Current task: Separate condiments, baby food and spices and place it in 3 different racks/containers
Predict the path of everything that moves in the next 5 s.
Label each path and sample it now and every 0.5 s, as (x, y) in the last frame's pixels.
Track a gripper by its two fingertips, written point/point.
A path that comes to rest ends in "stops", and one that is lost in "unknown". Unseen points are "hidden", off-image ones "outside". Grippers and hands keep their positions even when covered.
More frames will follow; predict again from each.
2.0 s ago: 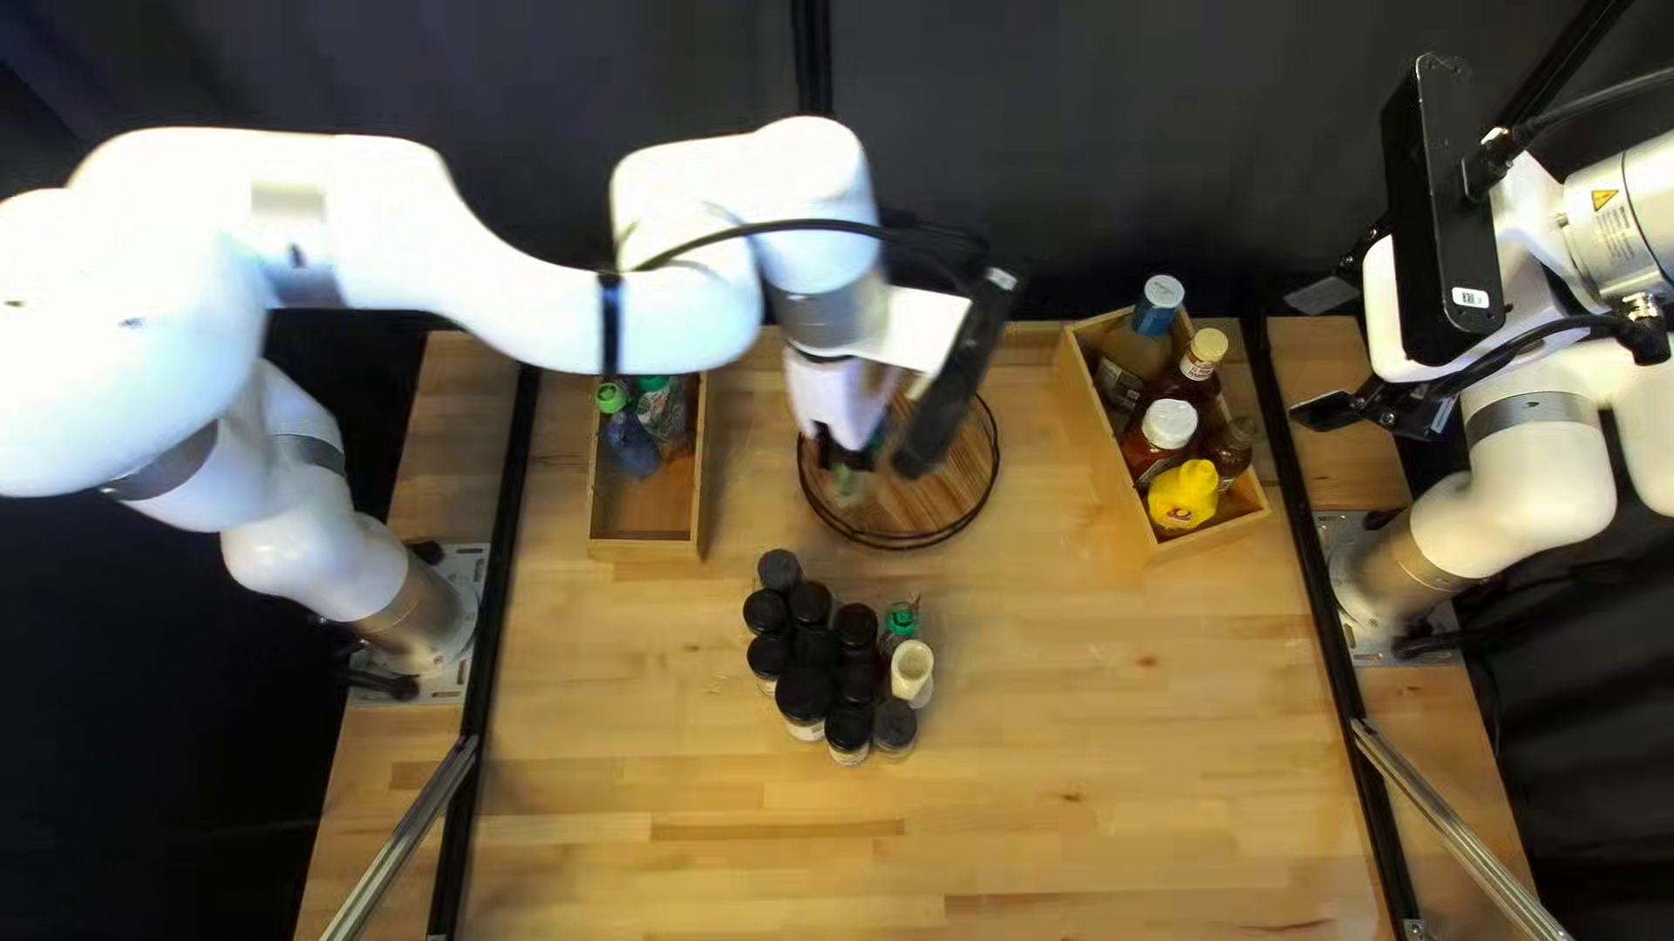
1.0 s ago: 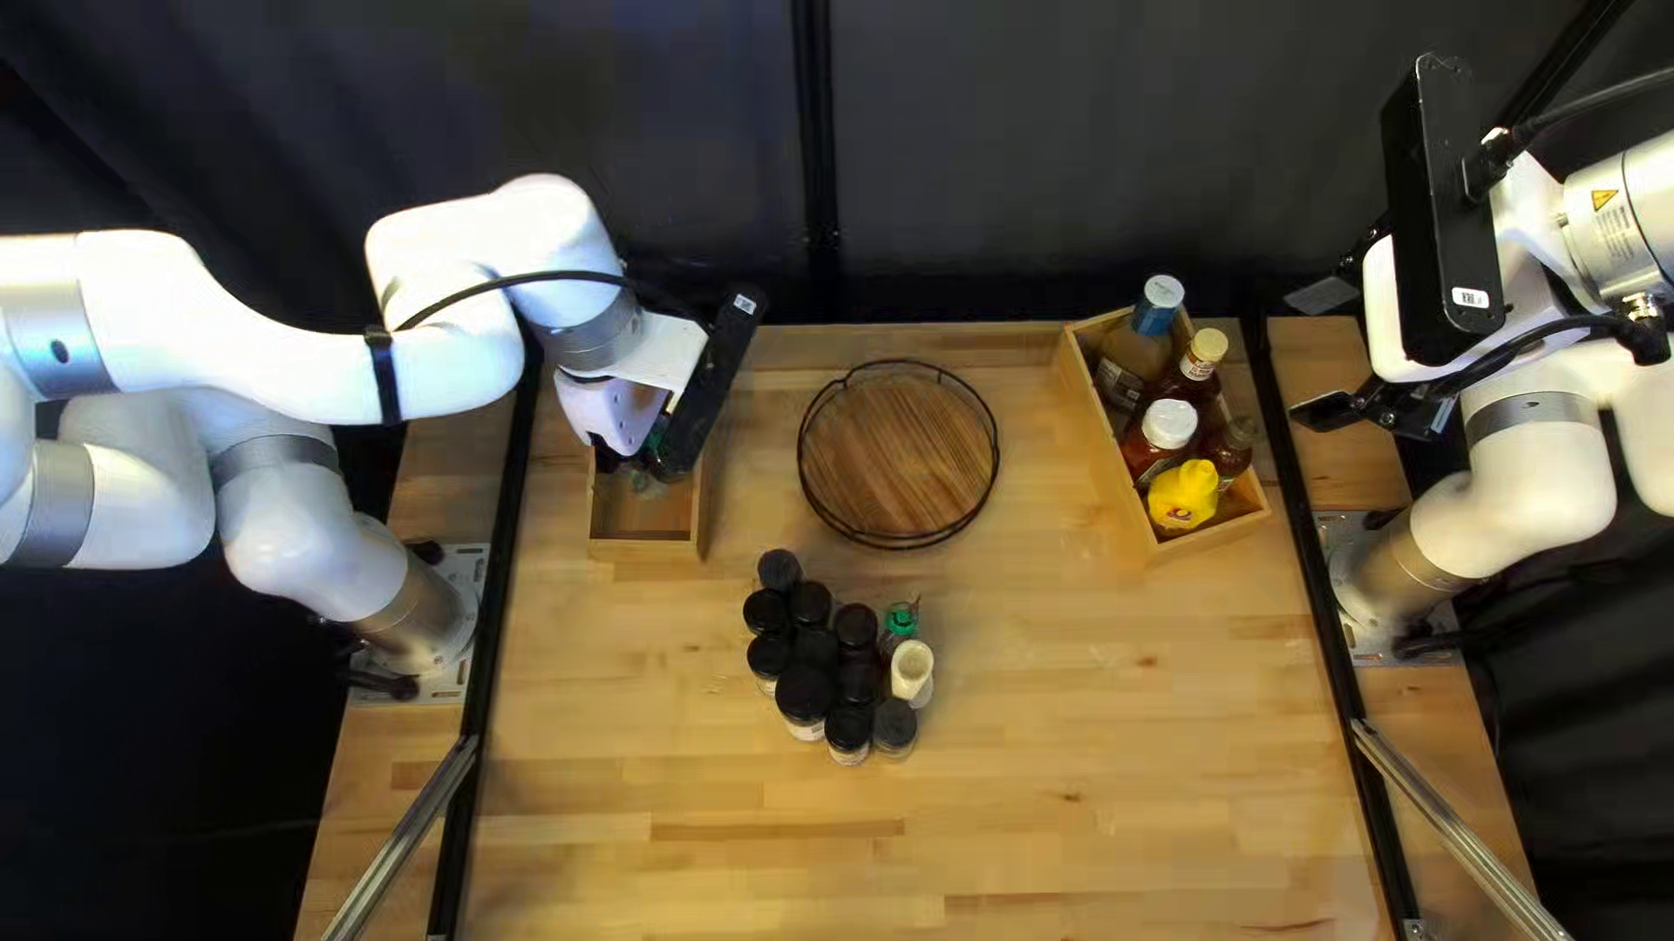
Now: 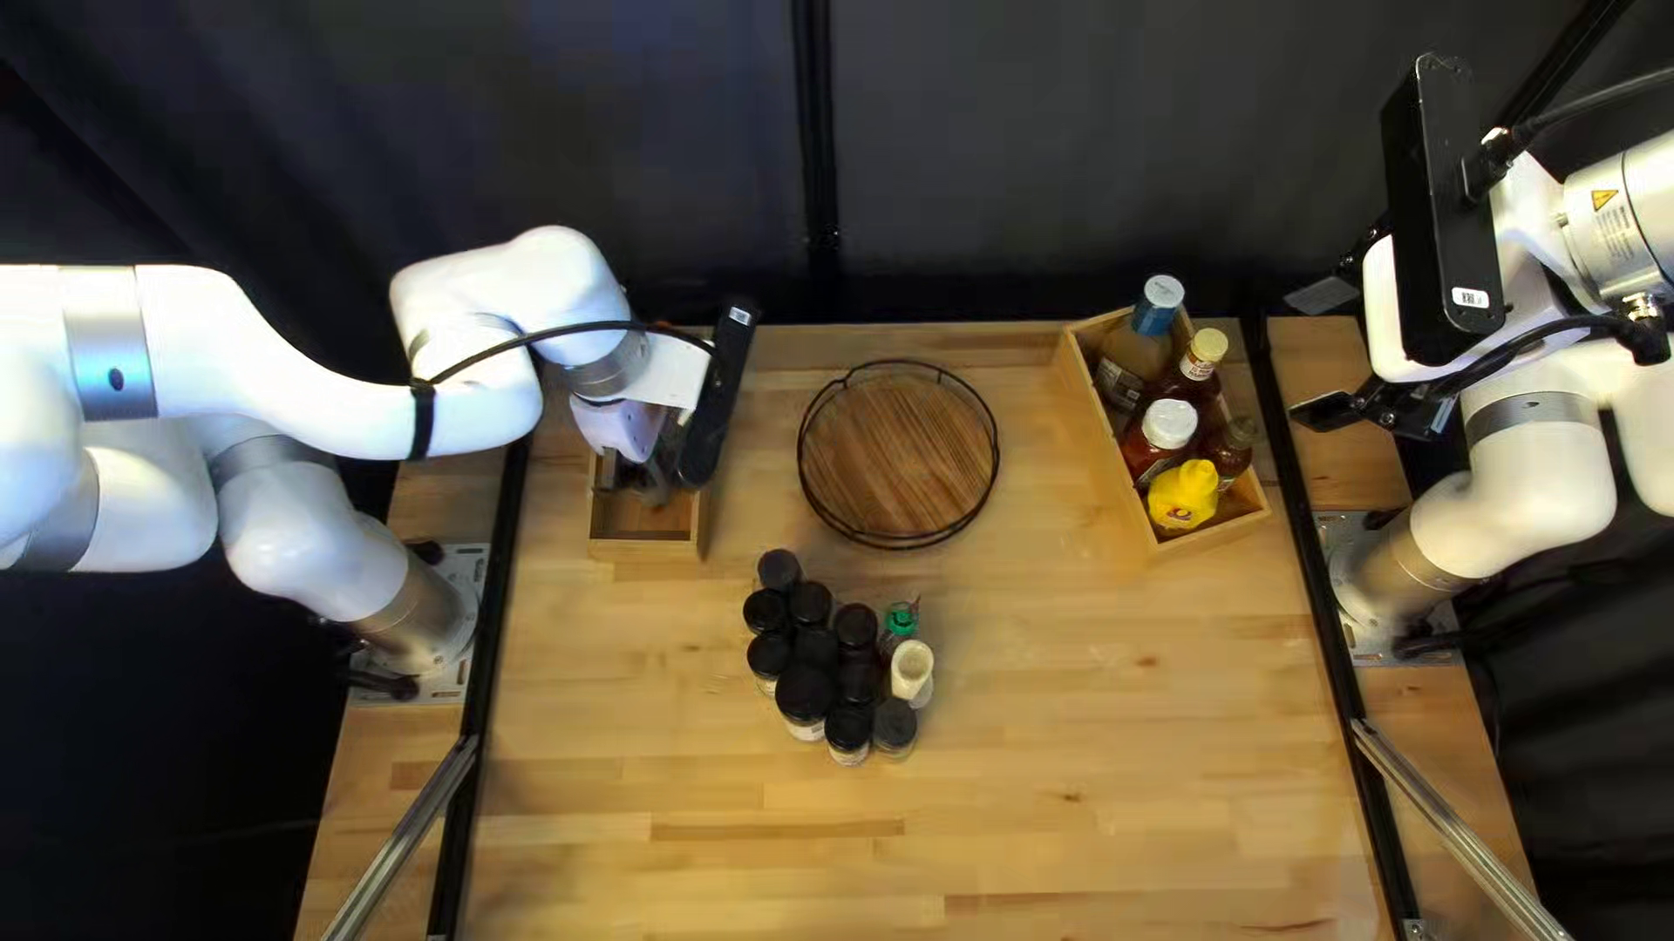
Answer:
red sauce bottle with green cap: (900, 635) (900, 635) (900, 635) (900, 635) (900, 635) (888, 583) (852, 487) (713, 448) (658, 446) (660, 459) (672, 490)
left gripper: (615, 489)/(662, 429) (703, 552)/(747, 489) (798, 610)/(852, 549) (850, 643)/(914, 588) (874, 644)/(919, 605) (873, 582)/(900, 560) (834, 485)/(863, 464) (694, 451)/(721, 430) (641, 448)/(667, 427) (634, 461)/(670, 428) (629, 492)/(678, 435)

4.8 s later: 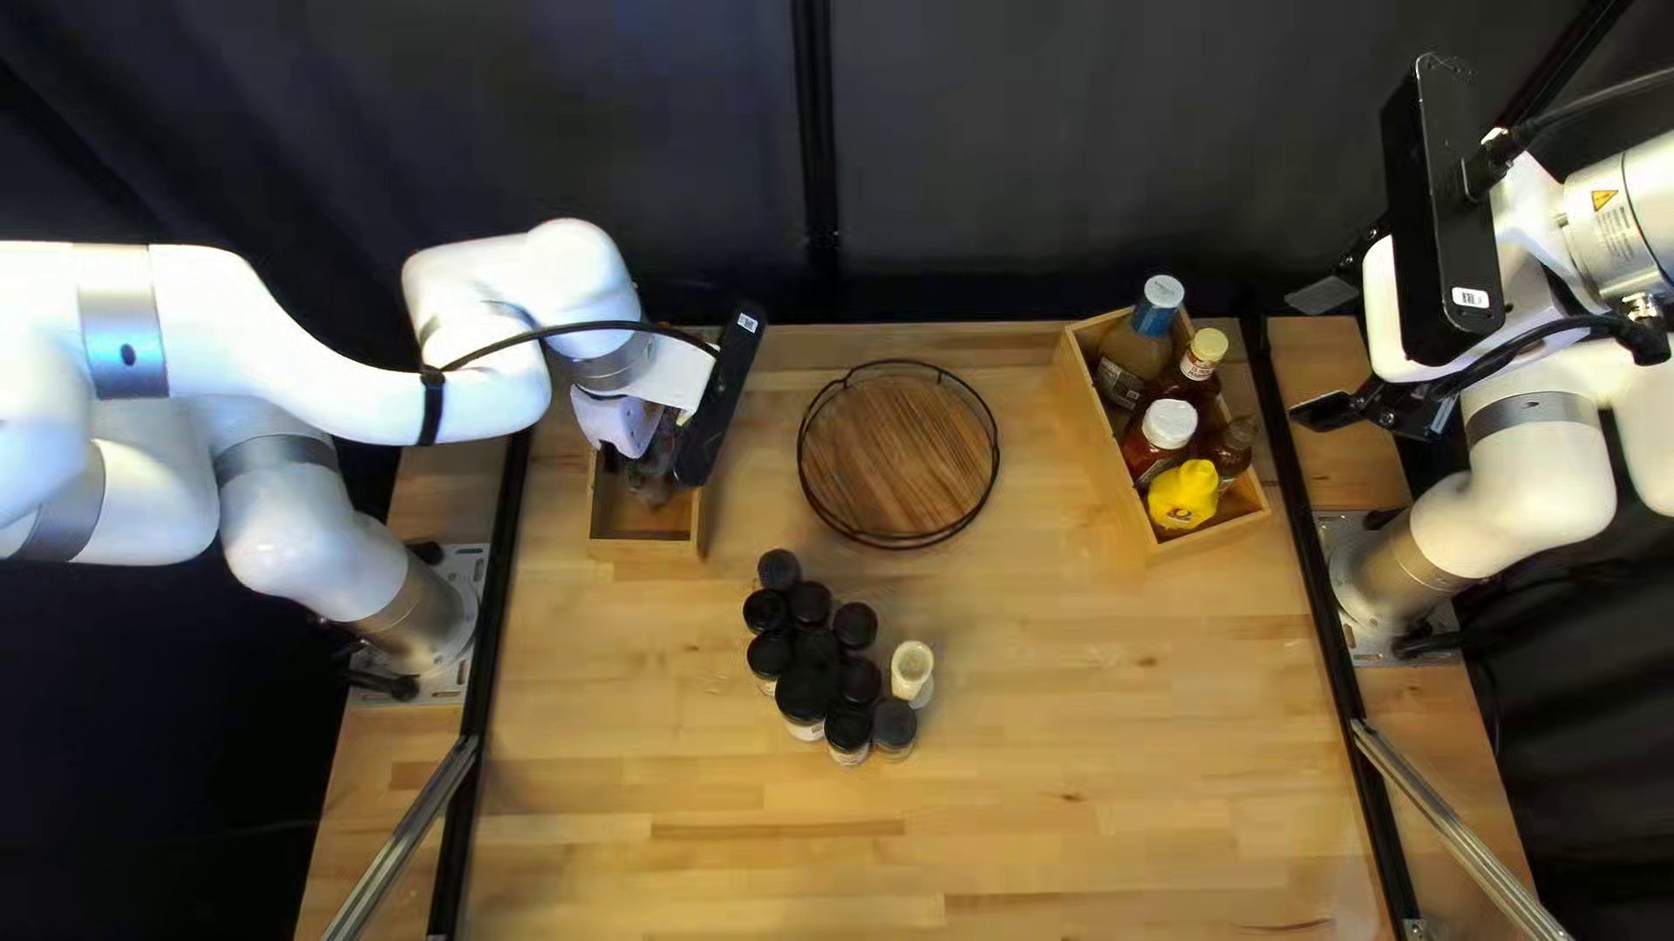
red sauce bottle with green cap: (667, 470) (677, 511) (677, 512) hidden (677, 512) (677, 512) hidden (677, 512) stops
large black-lidded spice jar: (806, 700) (806, 700) (806, 700) (806, 700) (806, 700) (806, 700) (790, 700) (829, 561) (872, 449) (891, 424) (895, 435)
left gripper: (623, 481)/(675, 426) (635, 504)/(682, 444) (706, 617)/(787, 552) (741, 726)/(821, 654) (747, 750)/(832, 668) (767, 736)/(829, 677) (755, 727)/(807, 676) (798, 578)/(847, 527) (851, 459)/(889, 411) (878, 433)/(907, 387) (881, 440)/(911, 389)

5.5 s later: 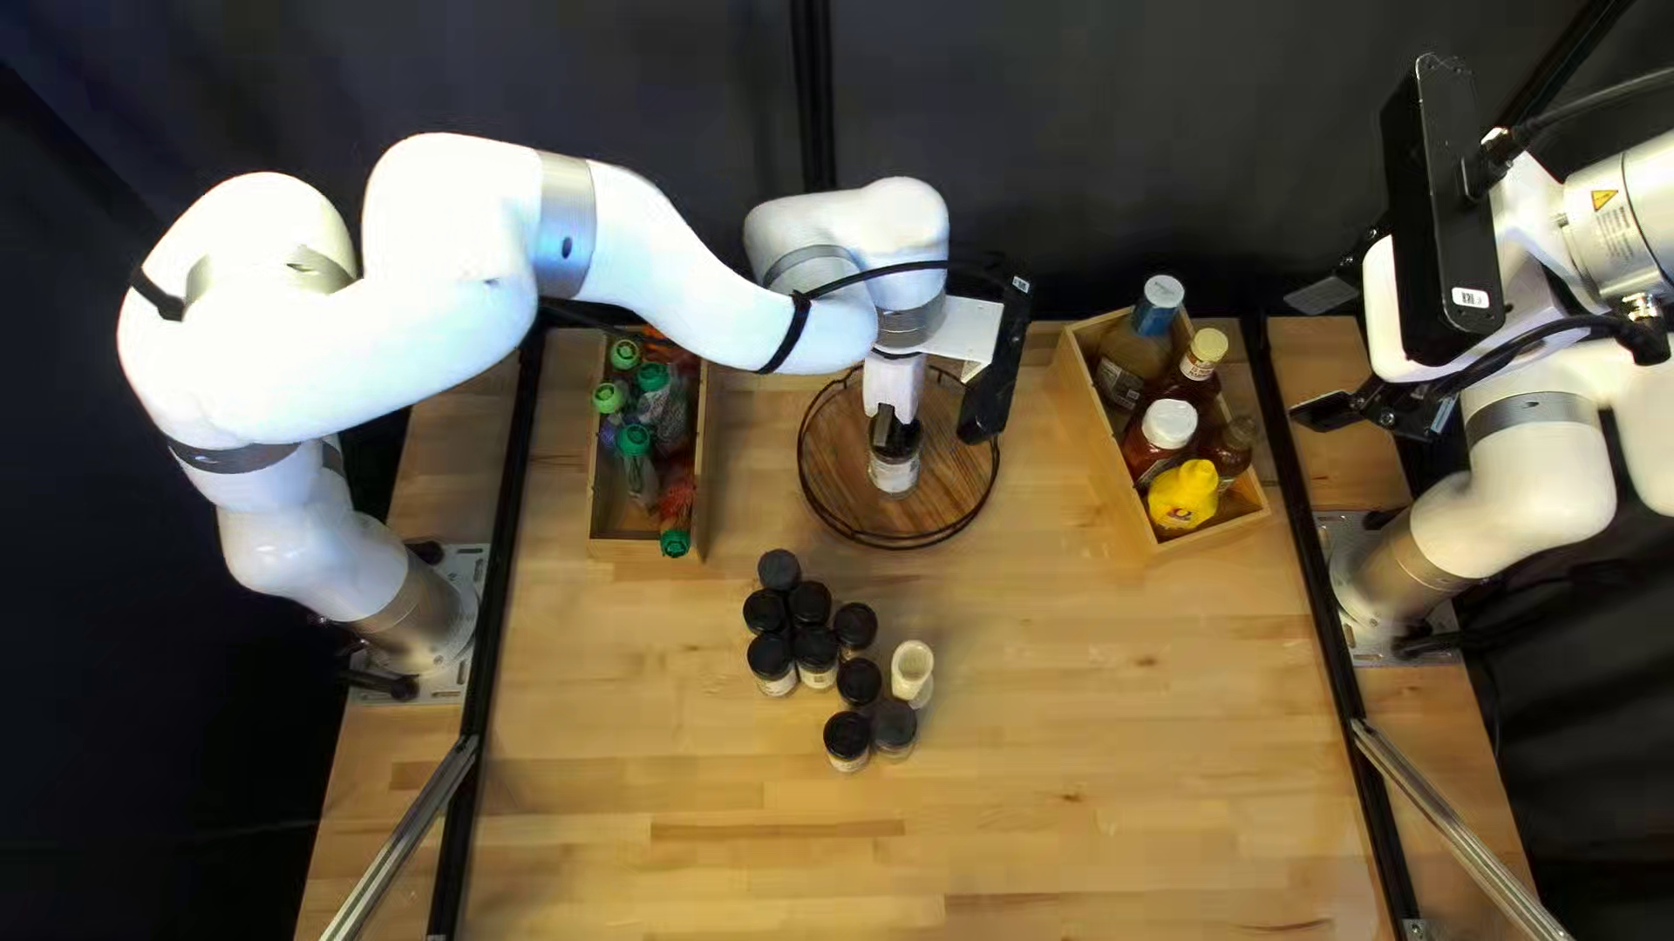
grey-lidded spice jar: (779, 580) (779, 580) (779, 580) (779, 580) (779, 580) (780, 578) (793, 529) (806, 480) (816, 459) (825, 453) (833, 448)
left gripper: (876, 452)/(913, 389) (834, 523)/(887, 453) (758, 574)/(837, 513) (726, 586)/(814, 540) (742, 583)/(808, 547) (756, 578)/(798, 552) (768, 528)/(810, 502) (780, 478)/(822, 452) (787, 459)/(837, 428) (789, 459)/(853, 419) (792, 458)/(868, 409)

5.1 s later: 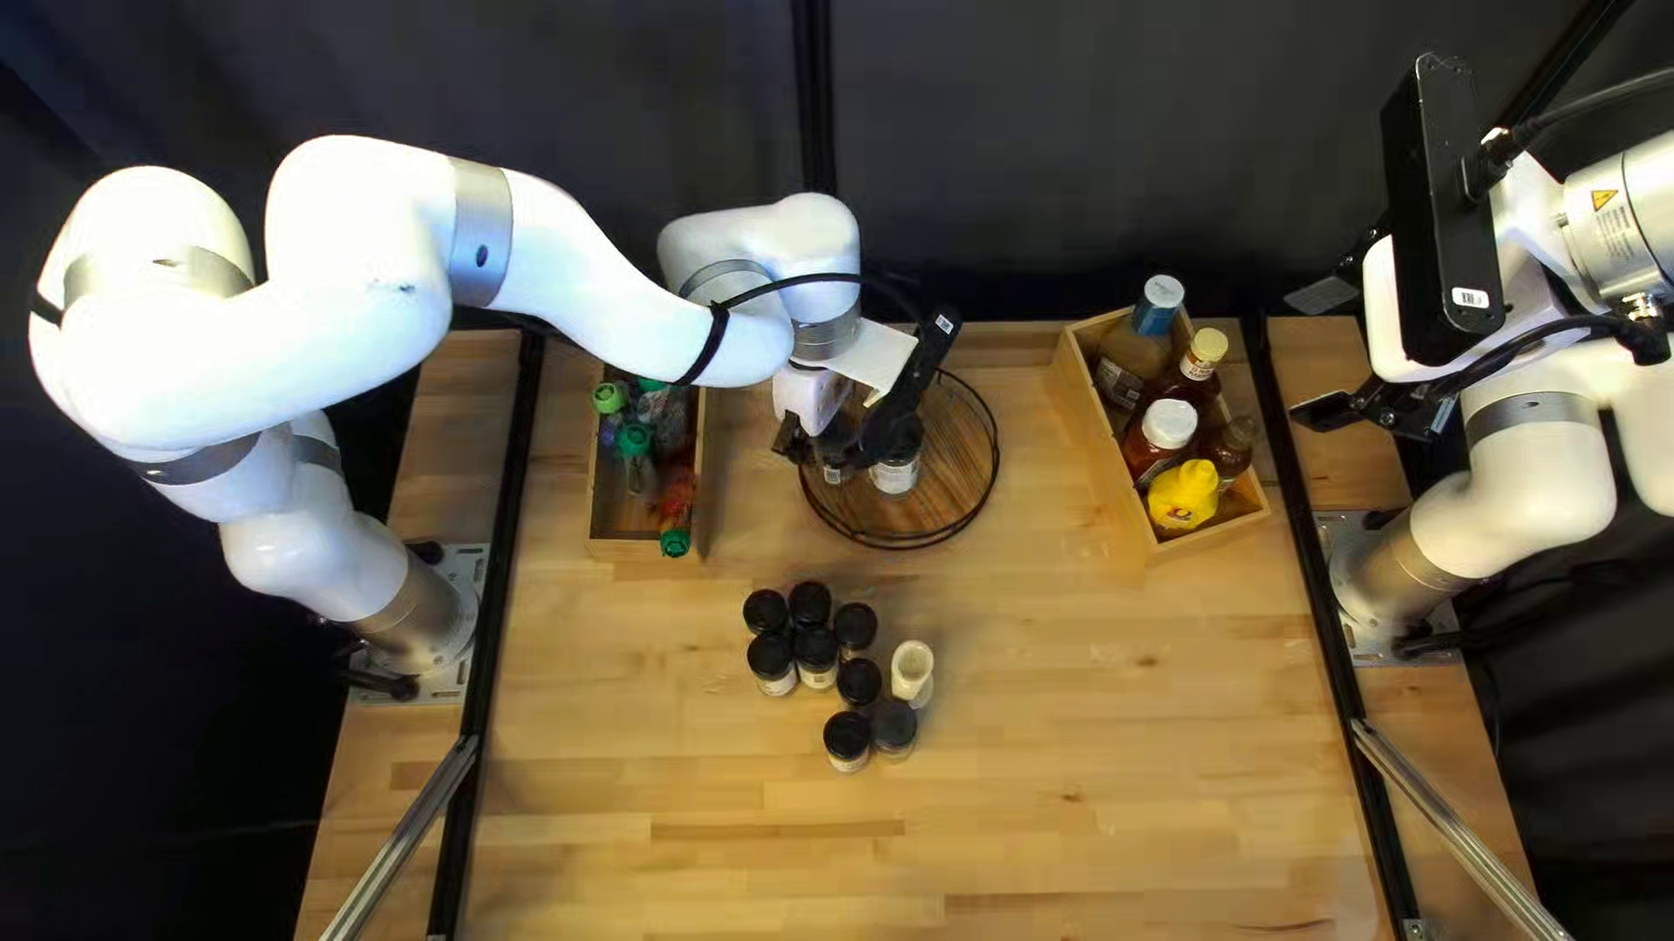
small black-lidded spice jar: (769, 622) (769, 622) (769, 622) hidden hidden hidden (769, 622) (769, 622) (769, 622) (768, 571) (780, 511)
left gripper: (792, 457)/(871, 408) (778, 507)/(854, 450) (746, 640)/(830, 575) (787, 775)/(865, 698) (840, 822)/(887, 728) (718, 753)/(786, 677) (658, 661)/(738, 597) (684, 645)/(765, 580) (718, 651)/(789, 592) (732, 592)/(783, 548) (755, 525)/(794, 491)

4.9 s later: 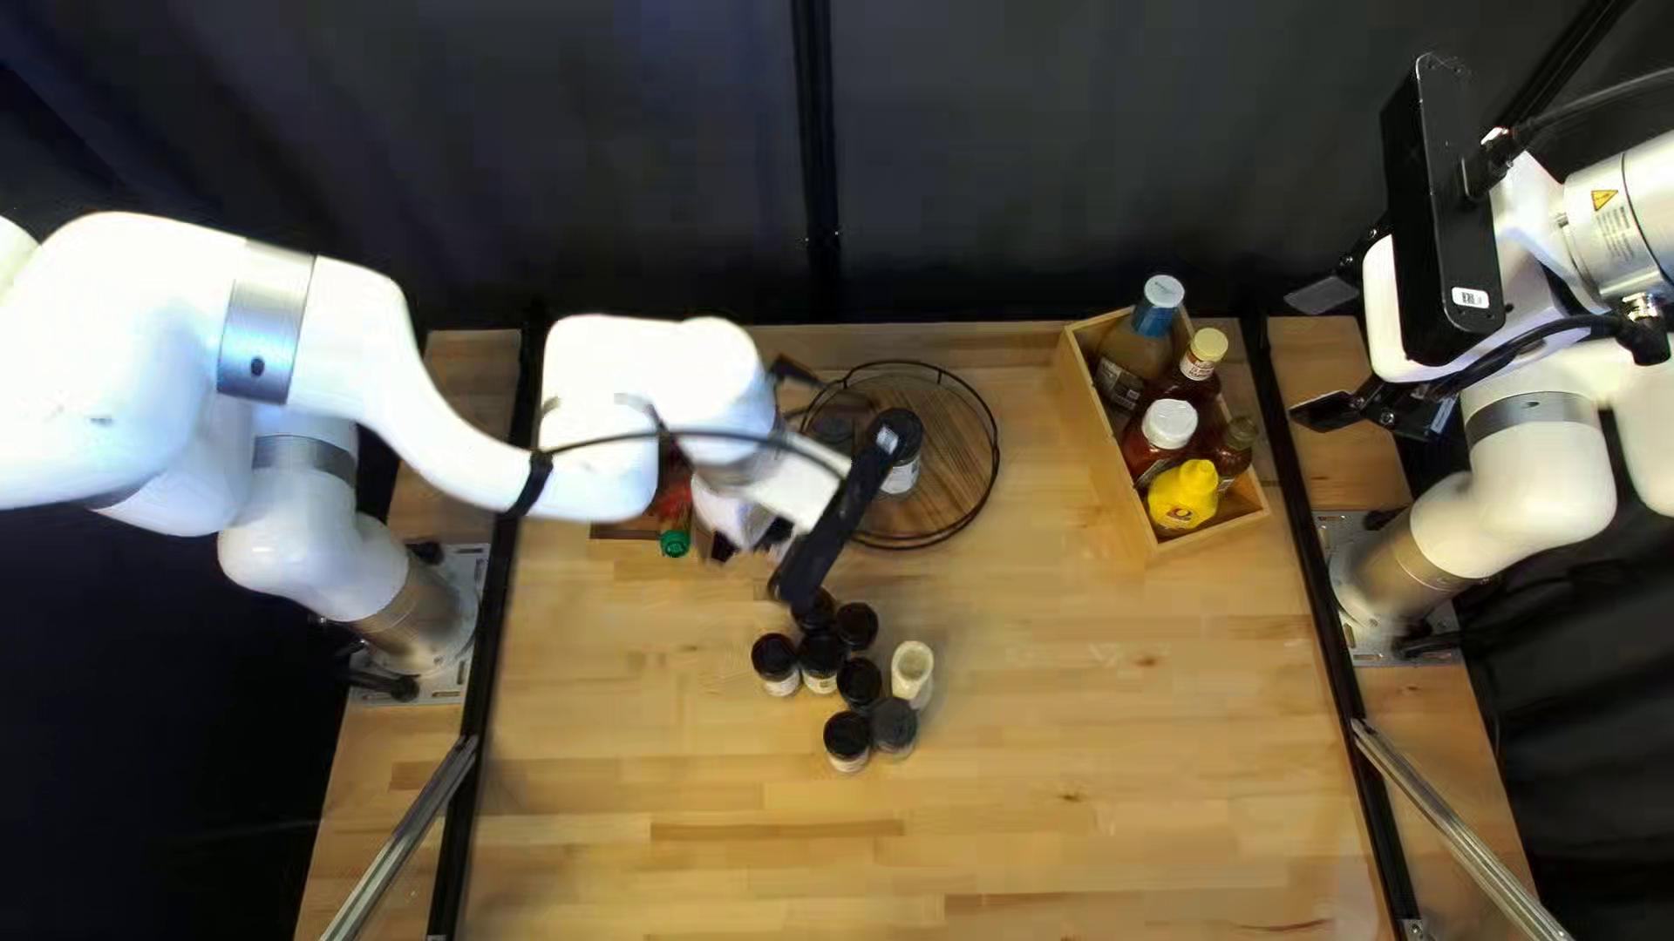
small black-lidded spice jar: (766, 525) (819, 479) (845, 484) (849, 488) (848, 486) hidden (847, 484) stops
small black-lidded jar of pale spice: (774, 664) (774, 664) (774, 664) (774, 664) (774, 664) (774, 664) (774, 664) (774, 664) (774, 664) hidden (782, 536)
left gripper: (740, 541)/(779, 507) (796, 490)/(832, 455) (822, 495)/(856, 458) (825, 502)/(861, 459) (814, 517)/(865, 458) (791, 579)/(840, 500) (759, 693)/(774, 599) (751, 750)/(752, 651) (775, 732)/(768, 643) (779, 705)/(774, 648) (777, 559)/(774, 512)

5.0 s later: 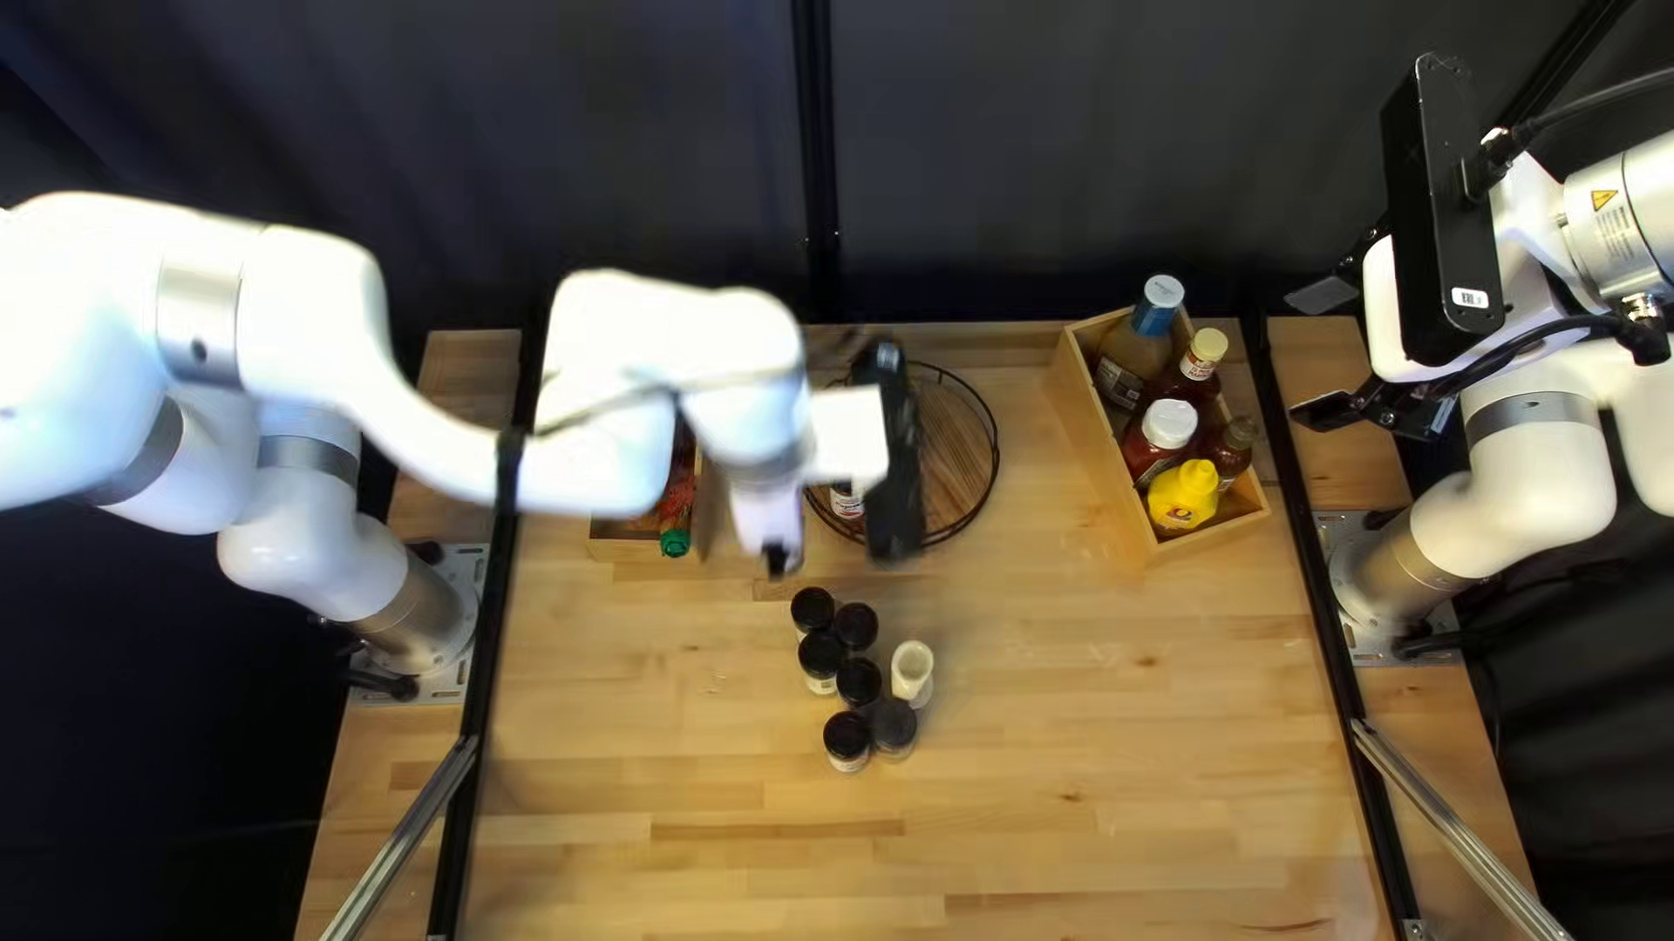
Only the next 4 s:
small black-lidded jar of pale spice: (782, 536) (845, 393) (875, 368) (885, 377) (897, 395) (899, 404) (896, 408) (893, 408) hidden
left gripper: (777, 559)/(774, 512) (847, 399)/(842, 356) (877, 369)/(870, 329) (890, 377)/(880, 339) (902, 395)/(889, 357) (905, 406)/(892, 363) (903, 414)/(891, 359) (896, 418)/(887, 345) (844, 505)/(867, 423)

